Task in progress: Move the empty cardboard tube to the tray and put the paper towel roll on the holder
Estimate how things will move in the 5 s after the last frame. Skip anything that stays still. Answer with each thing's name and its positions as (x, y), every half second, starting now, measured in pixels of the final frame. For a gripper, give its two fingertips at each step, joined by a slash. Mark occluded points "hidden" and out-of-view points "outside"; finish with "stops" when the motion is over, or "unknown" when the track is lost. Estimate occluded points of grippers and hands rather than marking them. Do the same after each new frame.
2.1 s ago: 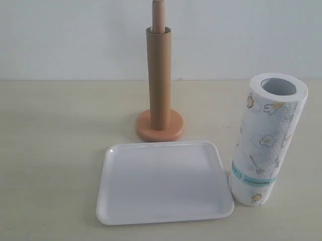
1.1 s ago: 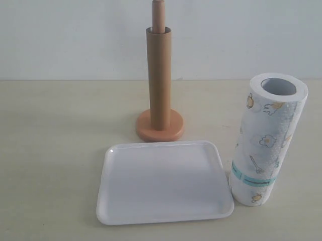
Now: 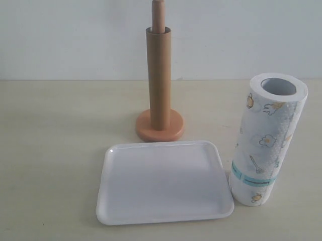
brown cardboard tube: (159, 78) (159, 78) (159, 78) (159, 78) (159, 78) (159, 78) (158, 66) (157, 50) hidden (133, 4) (120, 39)
robot's left gripper: outside (95, 87)/(97, 88) (141, 84)/(159, 94) (145, 69)/(169, 83) (151, 59)/(175, 75) (162, 55)/(185, 71) (157, 53)/(178, 62) (159, 21)/(174, 27) outside outside outside

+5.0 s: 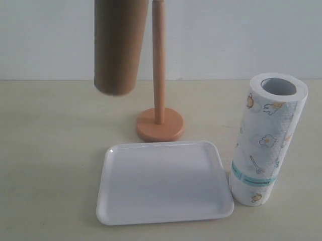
brown cardboard tube: (120, 39) (116, 108) (69, 92) (80, 127) (109, 151) (136, 160) (150, 169) (156, 179) (159, 192) (160, 195) (159, 193)
robot's left gripper: outside (134, 78)/(148, 88) (93, 40)/(115, 60) (102, 124)/(115, 151) (141, 143)/(147, 167) (171, 148)/(178, 171) (181, 156)/(190, 179) (177, 153)/(188, 176) (169, 117)/(170, 119) (17, 175)/(18, 178) outside

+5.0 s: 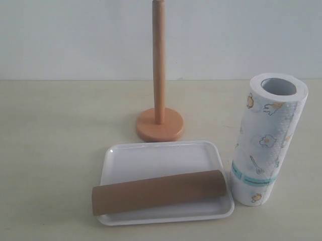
robot's right gripper: outside outside outside outside outside outside outside outside outside outside (277, 154)/outside

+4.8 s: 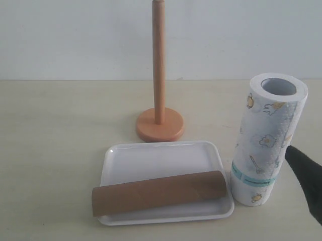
printed white paper towel roll: (266, 138) (266, 138) (265, 138) (267, 138) (288, 100) (263, 26) hidden (162, 4) (159, 15) (152, 35) (155, 45)
robot's right gripper: (288, 148)/outside (260, 153)/(313, 125) (235, 145)/(276, 122) (233, 142)/(262, 124) (250, 120)/(284, 107) outside outside outside outside (123, 21)/(155, 8) (134, 26)/(165, 17)

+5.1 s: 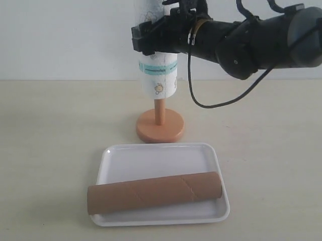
printed white paper towel roll: (156, 46) (169, 57) (169, 73) (168, 78) (163, 79) stops
robot's right gripper: (135, 32)/(166, 22) (150, 50)/(181, 41) (150, 70)/(179, 62) (145, 69)/(183, 60) (145, 35)/(188, 26) outside outside outside outside outside outside

